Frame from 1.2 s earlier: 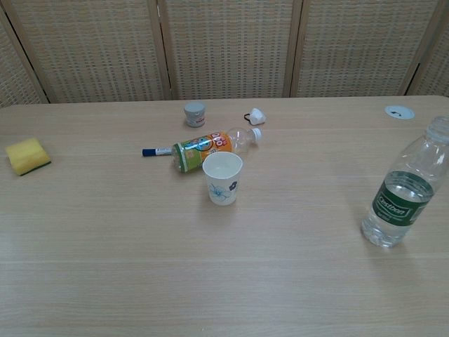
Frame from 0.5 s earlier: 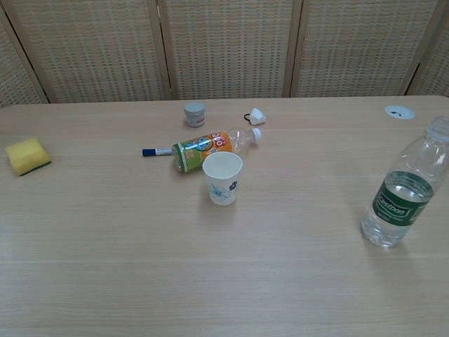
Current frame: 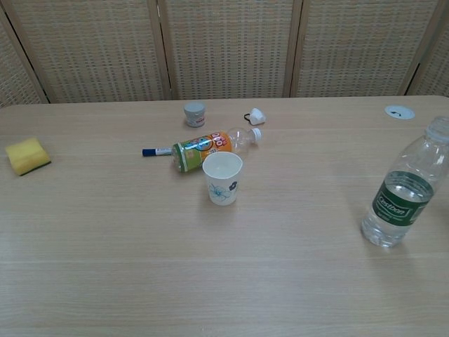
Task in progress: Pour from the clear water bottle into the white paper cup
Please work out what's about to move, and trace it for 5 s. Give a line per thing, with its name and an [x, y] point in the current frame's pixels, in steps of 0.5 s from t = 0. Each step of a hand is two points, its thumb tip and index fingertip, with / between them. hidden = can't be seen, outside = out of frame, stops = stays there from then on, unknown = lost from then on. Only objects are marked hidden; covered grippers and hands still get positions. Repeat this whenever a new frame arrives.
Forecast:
clear water bottle with green label: [407, 186] [407, 186] [407, 186] [396, 185] [384, 169] [373, 135] [338, 124] [311, 127] [307, 126] [309, 124] [312, 124]
five-fingered robot hand: outside [431, 230]/[401, 163] [401, 222]/[376, 161] [373, 216]/[356, 167] [359, 194]/[352, 175] [351, 165]/[345, 144] [329, 152]/[325, 127] [311, 153]/[305, 126] [312, 151]/[305, 124] [318, 149]/[307, 122] [321, 147]/[309, 121]

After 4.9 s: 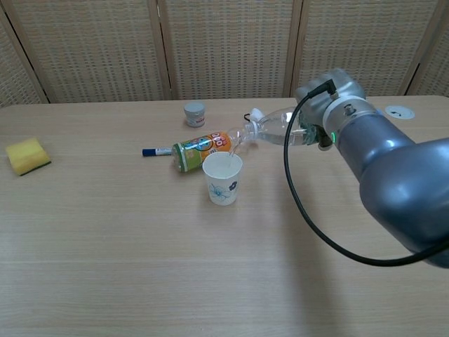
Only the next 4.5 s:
clear water bottle with green label: [312, 124] [313, 123] [313, 123] [311, 121] [312, 114] [318, 112] [328, 145] [328, 158] [331, 160] [334, 161]
five-fingered robot hand: [320, 147]/[309, 121] [323, 146]/[310, 120] [321, 147]/[310, 120] [313, 146]/[306, 120] [302, 140]/[300, 118] [295, 138]/[298, 121] [304, 166]/[306, 148] [306, 190]/[304, 156] [333, 198]/[323, 142] [400, 190]/[378, 113]

